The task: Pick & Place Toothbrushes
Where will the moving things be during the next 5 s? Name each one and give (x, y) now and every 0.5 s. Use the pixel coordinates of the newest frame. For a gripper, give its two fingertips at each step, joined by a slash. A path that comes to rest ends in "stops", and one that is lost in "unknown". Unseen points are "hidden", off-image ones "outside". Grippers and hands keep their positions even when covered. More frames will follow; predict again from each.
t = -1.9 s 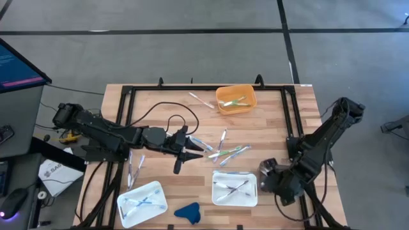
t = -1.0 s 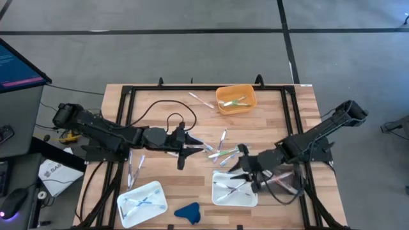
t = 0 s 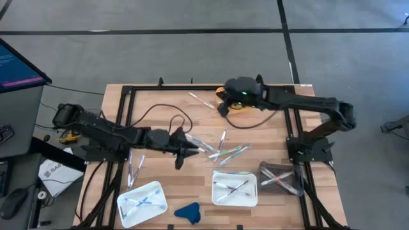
robot's left gripper: (199, 149)/(199, 153) (190, 172)/(190, 177) (185, 170)/(185, 170) (181, 166)/(181, 166) (181, 167)/(181, 167) (181, 166)/(181, 166) (181, 166)/(181, 166) (181, 166)/(181, 166) (185, 150)/(185, 150) (194, 125)/(194, 125) (204, 100)/(204, 100)
robot's right gripper: (216, 95)/(216, 95) (202, 92)/(202, 92) (203, 98)/(203, 98) (201, 102)/(201, 102) (206, 99)/(206, 99) (206, 105)/(206, 105) (205, 107)/(205, 107) (204, 115)/(204, 115) (204, 116)/(204, 116) (218, 122)/(218, 122) (228, 127)/(228, 127)

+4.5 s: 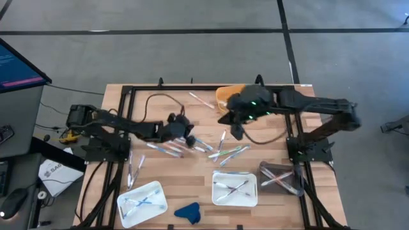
pink toothbrush: (202, 100) (202, 100) (202, 100) (202, 100) (201, 101) (200, 105) (201, 112) (207, 127) stops
robot's left gripper: (194, 125)/(194, 125) (204, 100)/(204, 100) (209, 92)/(209, 92) (200, 95)/(200, 95) (195, 98)/(195, 98) (196, 104)/(196, 104) (193, 113)/(193, 113) (201, 128)/(201, 128) (205, 124)/(205, 124) (207, 118)/(206, 125) (208, 115)/(207, 124)
robot's right gripper: (218, 122)/(218, 122) (228, 127)/(228, 127) (233, 139)/(233, 139) (238, 143)/(238, 143) (237, 142)/(237, 142) (237, 140)/(237, 140) (237, 141)/(237, 141) (236, 140)/(236, 140) (246, 147)/(246, 147) (258, 168)/(258, 168) (257, 171)/(257, 171)

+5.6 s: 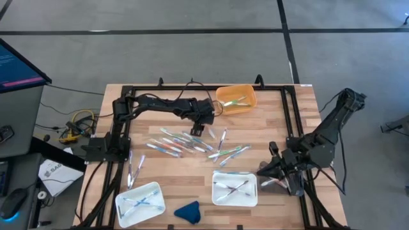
pink toothbrush: (208, 127) (208, 127) (211, 127) (214, 125) (216, 128) (217, 137) (214, 148) (208, 155) (206, 161) stops
robot's left gripper: (205, 118)/(203, 126) (204, 123)/(203, 130) (203, 127)/(203, 127) (205, 127)/(205, 127) (209, 124)/(209, 124) (210, 139)/(210, 139) (206, 150)/(206, 150) (201, 159)/(201, 159) (203, 162)/(203, 162) (206, 165)/(206, 165) (207, 165)/(207, 165)
robot's right gripper: (258, 174)/(258, 174) (258, 173)/(258, 173) (253, 166)/(253, 166) (250, 159)/(250, 159) (246, 150)/(246, 150) (241, 145)/(241, 141) (226, 154)/(226, 144) (218, 159)/(217, 150) (217, 164)/(216, 155) (218, 164)/(217, 154) (220, 162)/(219, 155)

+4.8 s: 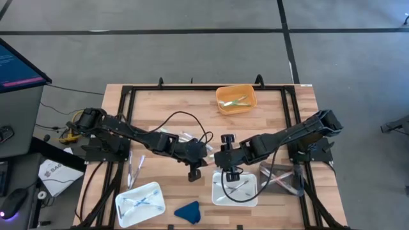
pink toothbrush: (208, 161) (209, 161) (211, 160) (228, 173) (245, 184) (261, 182) (273, 181) stops
robot's left gripper: (207, 165)/(207, 165) (208, 165)/(208, 165) (209, 165)/(209, 165) (207, 162)/(207, 164) (202, 181)/(201, 184) stops
robot's right gripper: (219, 163)/(218, 155) (221, 162)/(220, 157) (222, 162)/(222, 160) (228, 165)/(227, 163) (255, 182)/(254, 180) (279, 179)/(279, 177) (291, 182)/(290, 180) (291, 182)/(291, 180) (287, 179)/(287, 176) (284, 180)/(284, 173) (287, 173)/(288, 172)

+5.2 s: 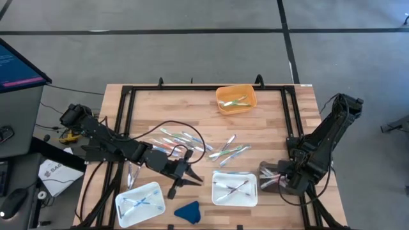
robot's left gripper: (202, 182)/(201, 185) (203, 182)/(202, 185) (203, 182)/(201, 185) (203, 182)/(202, 185) (203, 182)/(202, 185) (203, 175)/(202, 178) (196, 158)/(196, 160) (191, 157)/(191, 158) (185, 147)/(185, 148) (186, 139)/(186, 140) (203, 131)/(203, 131)
robot's right gripper: (289, 174)/(289, 173) (289, 174)/(289, 174) (288, 174)/(288, 174) (289, 173)/(289, 173) (280, 171)/(280, 171) (264, 164)/(264, 164) (247, 155)/(247, 155) (230, 164)/(230, 164) (223, 156)/(223, 156) (225, 132)/(225, 132) (233, 123)/(233, 123)

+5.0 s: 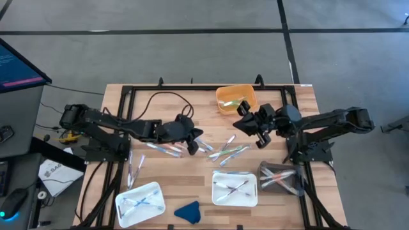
robot's left gripper: (203, 131)/(203, 131) (197, 128)/(198, 128) (187, 130)/(187, 130) (188, 134)/(188, 135) (189, 142)/(189, 143) (190, 147)/(191, 148) (190, 152)/(190, 153) (190, 147)/(191, 149) (190, 146)/(190, 149) stops
robot's right gripper: (233, 123)/(233, 123) (233, 124)/(233, 124) (234, 124)/(234, 124) (236, 130)/(236, 130) (231, 139)/(231, 139) stops

